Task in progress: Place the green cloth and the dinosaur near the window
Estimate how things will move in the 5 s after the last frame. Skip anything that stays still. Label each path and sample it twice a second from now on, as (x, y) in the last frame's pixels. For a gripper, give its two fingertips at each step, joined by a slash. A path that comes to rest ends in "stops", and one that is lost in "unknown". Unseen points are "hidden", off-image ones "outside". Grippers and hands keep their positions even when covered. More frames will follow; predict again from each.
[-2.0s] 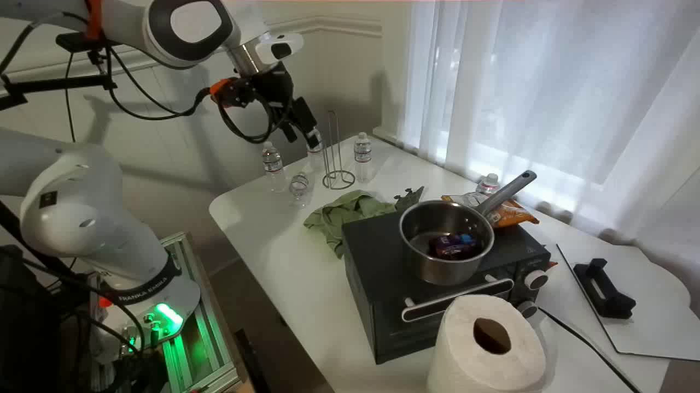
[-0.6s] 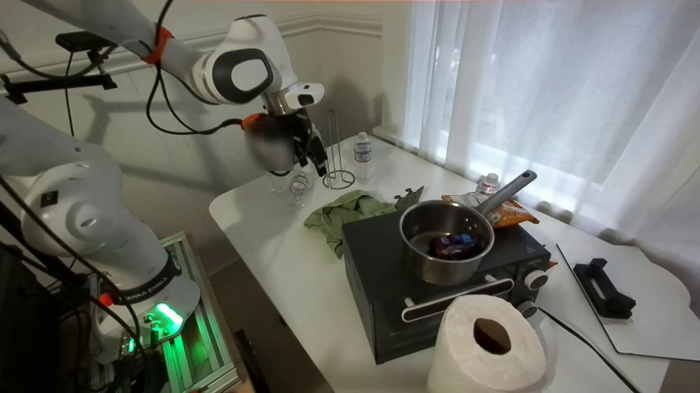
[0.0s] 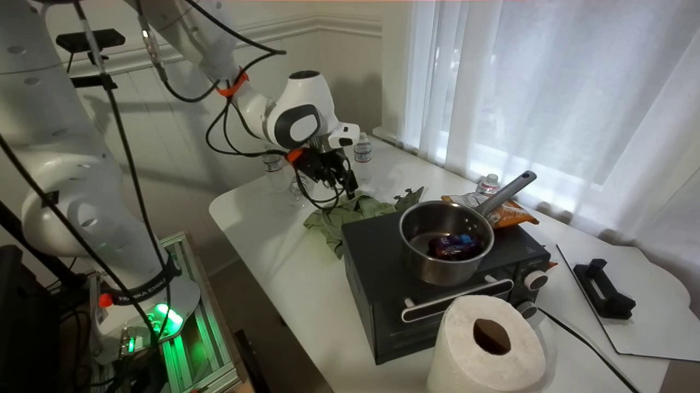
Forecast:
green cloth: (347, 218) (347, 218) (347, 218) (347, 220) (349, 221) (354, 207) (361, 183) (367, 159) (387, 133) (394, 103) (403, 106)
gripper: (350, 197)/(333, 185) (364, 204)/(347, 191) (368, 210)/(351, 197) (368, 223)/(353, 211) (368, 220)/(361, 214) (364, 208)/(361, 206) (366, 177)/(362, 174) (372, 144)/(369, 141) (386, 119)/(383, 116) (387, 87)/(384, 84) (402, 88)/(398, 85)

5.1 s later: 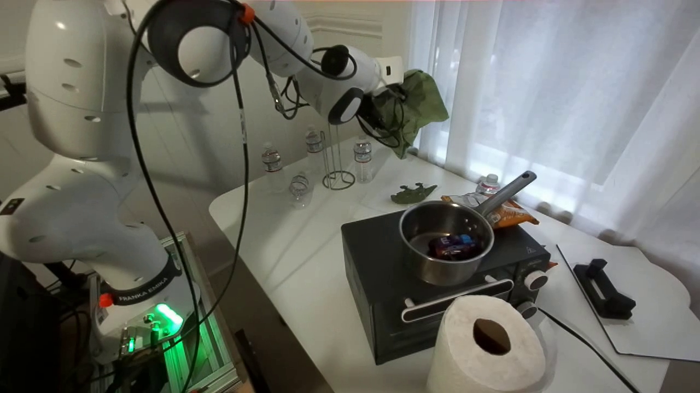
green cloth: (406, 109) (406, 125) (408, 137) (413, 153) (417, 169) stops
gripper: (404, 94)/(400, 91) (406, 112)/(403, 110) (407, 127)/(404, 124) (410, 136)/(402, 130) (417, 129)/(399, 119) (435, 136)/(416, 125) (412, 156)/(395, 147) (397, 154)/(382, 143) (402, 169)/(387, 160) (415, 182)/(400, 173) (430, 188)/(416, 179)

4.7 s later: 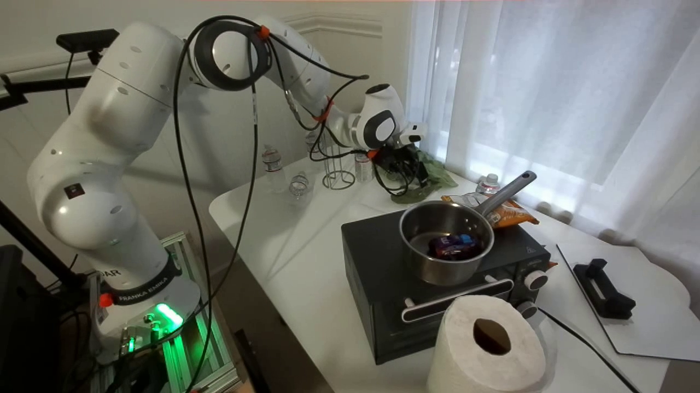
dark green toy dinosaur: (412, 195) (412, 195) (413, 195) (410, 194) (406, 173) (402, 155) (402, 153) (408, 151) stops
gripper: (423, 185)/(409, 176) (432, 193)/(419, 183) (427, 201)/(417, 193) (421, 200)/(415, 196) (418, 175)/(411, 171) (412, 152)/(406, 147) (409, 154)/(407, 146) (415, 153)/(414, 144) (418, 158)/(417, 145) (417, 153)/(416, 136) (418, 136)/(416, 120)

